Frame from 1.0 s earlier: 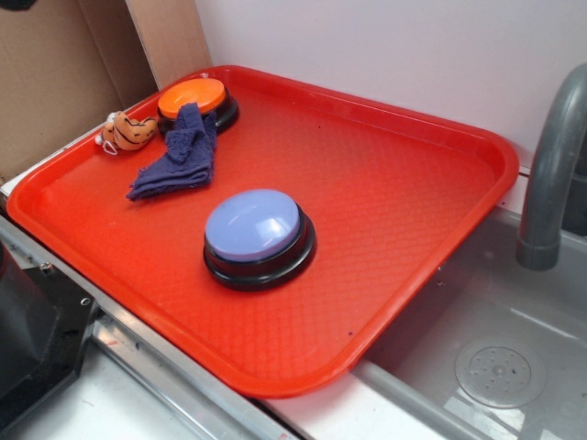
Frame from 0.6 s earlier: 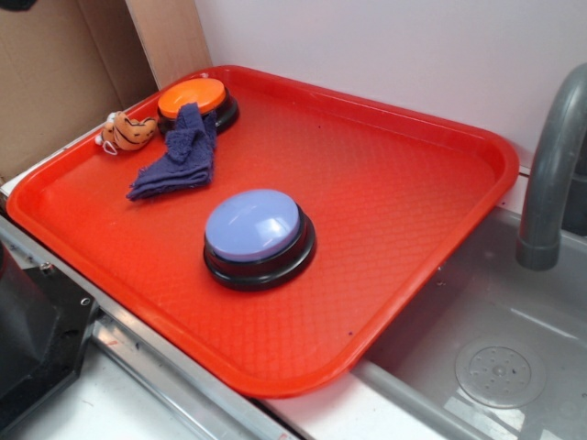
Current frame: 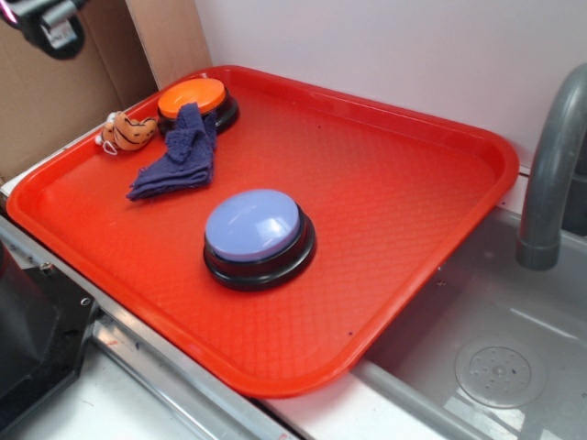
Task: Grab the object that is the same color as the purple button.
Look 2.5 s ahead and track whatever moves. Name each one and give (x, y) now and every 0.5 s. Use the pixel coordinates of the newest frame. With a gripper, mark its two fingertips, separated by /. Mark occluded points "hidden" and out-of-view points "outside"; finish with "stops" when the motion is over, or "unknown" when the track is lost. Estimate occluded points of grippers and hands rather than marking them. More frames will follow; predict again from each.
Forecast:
robot's right gripper: (38, 32)/(75, 54) (88, 92)/(130, 117) (125, 146)/(168, 171) (146, 180)/(184, 201) (157, 183)/(180, 195) (157, 185)/(172, 192)

